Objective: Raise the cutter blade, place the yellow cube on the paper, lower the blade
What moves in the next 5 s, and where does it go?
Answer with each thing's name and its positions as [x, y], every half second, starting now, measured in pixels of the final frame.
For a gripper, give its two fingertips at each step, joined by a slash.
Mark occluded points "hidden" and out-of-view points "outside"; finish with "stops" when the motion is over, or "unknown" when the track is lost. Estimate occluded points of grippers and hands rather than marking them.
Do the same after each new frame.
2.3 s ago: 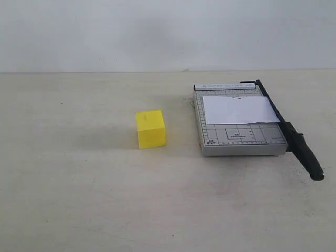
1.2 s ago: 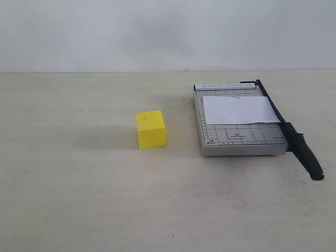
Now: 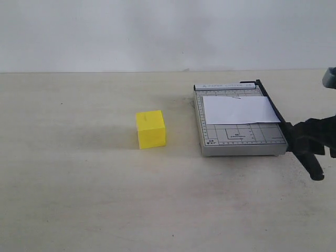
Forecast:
black cutter blade with handle: [293, 137] [293, 137] [293, 135] [302, 103] [304, 97] [305, 92] stops
robot's left gripper: outside outside outside outside outside outside outside outside outside outside [62, 84]/[64, 84]
robot's right gripper: [308, 133]/outside [313, 150]/[331, 153] [316, 148]/[328, 149] outside outside outside outside outside outside outside outside

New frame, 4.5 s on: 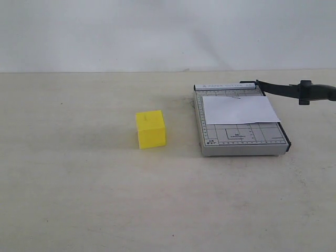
white paper sheet: [240, 110] [240, 110] [240, 110] [241, 110] [241, 110] [246, 110] [251, 109] [256, 107] stops
robot's left gripper: outside [62, 84]/[64, 84] [191, 70]/[193, 70] [221, 110]/[223, 110] [228, 109]/[230, 109] [218, 95]/[219, 96] [239, 121]/[240, 122] [234, 112]/[236, 113] [228, 77]/[229, 77] [140, 89]/[143, 89] [124, 112]/[170, 107]

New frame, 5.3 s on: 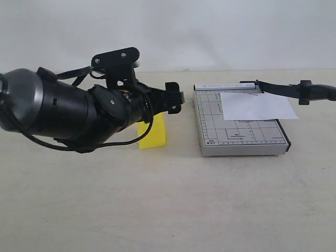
yellow cube: [151, 129] [151, 129] [149, 125] [146, 119] [143, 113] [196, 98] [239, 90] [233, 101] stops
robot's left gripper: [131, 101]/[177, 96] [130, 108]/[174, 109] [134, 114]/[172, 114] [139, 113]/[166, 115] [137, 98]/[164, 106] [207, 60]/[233, 71] [238, 59]/[256, 75] [234, 83]/[251, 98] [234, 83]/[252, 98] [235, 61]/[260, 74] [227, 62]/[229, 62]

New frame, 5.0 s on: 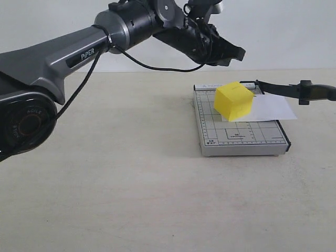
black cutter blade with handle: [304, 92] [304, 92] [304, 92] [304, 92] [304, 92] [304, 92] [304, 92] [304, 92] [303, 98] [302, 106] [299, 119]
robot's left gripper: [227, 62]/[229, 62] [164, 56]/[166, 56] outside outside outside outside outside outside outside stops
robot's right gripper: outside outside outside outside outside outside [332, 54]/outside [319, 75]/outside [328, 78]/outside [322, 104]/[335, 105] [314, 125]/[327, 125]

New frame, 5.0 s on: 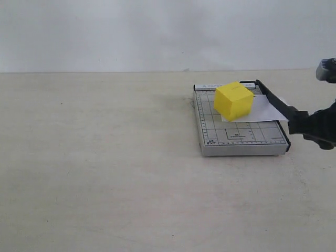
black cutter blade with handle: [299, 119] [295, 131] stops
robot's right gripper: [314, 125]/[327, 125] [307, 150]/[319, 150] [307, 150]/[319, 150] [298, 170]/[321, 171] [319, 132]/outside outside outside outside outside outside outside

